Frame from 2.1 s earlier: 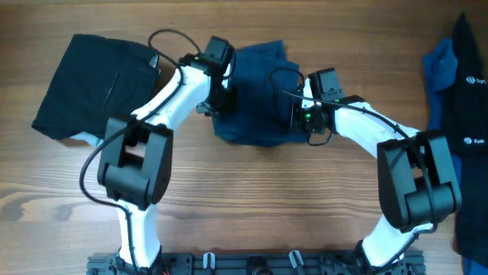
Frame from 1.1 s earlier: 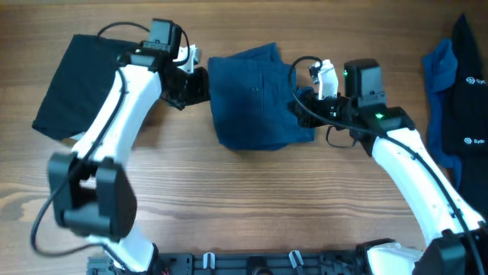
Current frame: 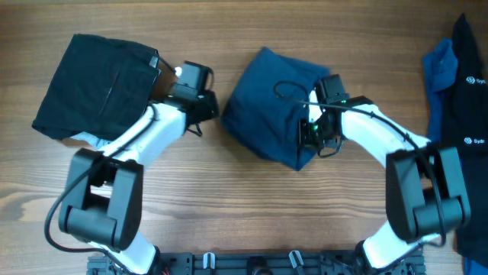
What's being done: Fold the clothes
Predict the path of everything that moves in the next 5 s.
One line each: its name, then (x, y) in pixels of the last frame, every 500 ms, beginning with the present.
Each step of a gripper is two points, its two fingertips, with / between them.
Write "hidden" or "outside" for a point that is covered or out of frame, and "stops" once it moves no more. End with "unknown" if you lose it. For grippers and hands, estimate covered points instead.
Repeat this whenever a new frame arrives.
folded blue shorts: (276, 107) (282, 109) (282, 117) (278, 125) (279, 125) (283, 123) (279, 133) (197, 58) (117, 80) (96, 89) (93, 90)
robot's left gripper: (204, 108)/(208, 106) (220, 127)/(230, 123) (247, 125)/(248, 125) (212, 110)/(229, 100) (227, 136)/(252, 123) (254, 127)/(273, 116) (263, 132)/(264, 132) (192, 61)/(193, 61) (86, 85)/(89, 81) (66, 134)/(84, 104) (107, 120)/(142, 109)
robot's right gripper: (300, 145)/(300, 145) (307, 102)/(307, 102) (313, 142)/(313, 142) (298, 153)/(298, 153) (306, 132)/(306, 132) (301, 135)/(302, 135) (300, 142)/(300, 142) (318, 123)/(318, 123) (318, 132)/(319, 132) (319, 133)/(319, 133) (312, 117)/(317, 117)

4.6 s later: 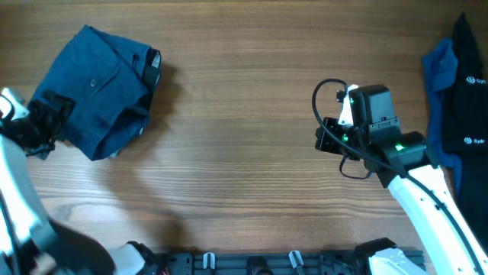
robot's left gripper: (57, 134)/(76, 102) (114, 118)/(156, 116) (107, 129)/(158, 137) (105, 129)/(157, 137) (105, 130)/(157, 137) (105, 130)/(157, 137) (105, 130)/(157, 137) (105, 130)/(157, 137) (105, 130)/(157, 137) (101, 104)/(155, 114) (135, 124)/(179, 140)
robot's right gripper: (319, 133)/(319, 133) (309, 109)/(322, 107) (309, 136)/(346, 114) (317, 117)/(350, 120) (369, 124)/(407, 131) (351, 143)/(382, 152) (362, 134)/(378, 146) (358, 136)/(383, 148) stops

